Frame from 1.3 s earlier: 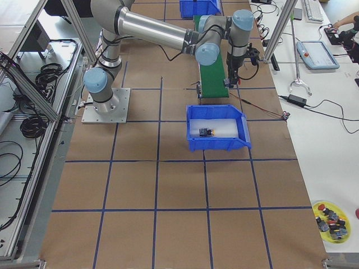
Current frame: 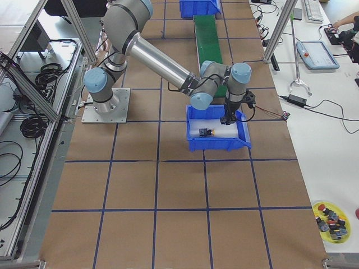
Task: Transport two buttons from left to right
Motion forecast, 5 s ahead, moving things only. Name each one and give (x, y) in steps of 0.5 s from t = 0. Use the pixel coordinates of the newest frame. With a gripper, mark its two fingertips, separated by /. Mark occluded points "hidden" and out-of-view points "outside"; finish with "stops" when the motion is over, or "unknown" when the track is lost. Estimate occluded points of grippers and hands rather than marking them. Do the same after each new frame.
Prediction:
red-capped push button: (228, 120) (226, 124) (225, 127) stops
robot's right gripper: (225, 122)/(227, 128) (222, 127)/(223, 134) (223, 127)/(224, 135) (225, 118)/(228, 132) (217, 94)/(219, 107) (203, 54)/(203, 66) (191, 35)/(190, 45) stops

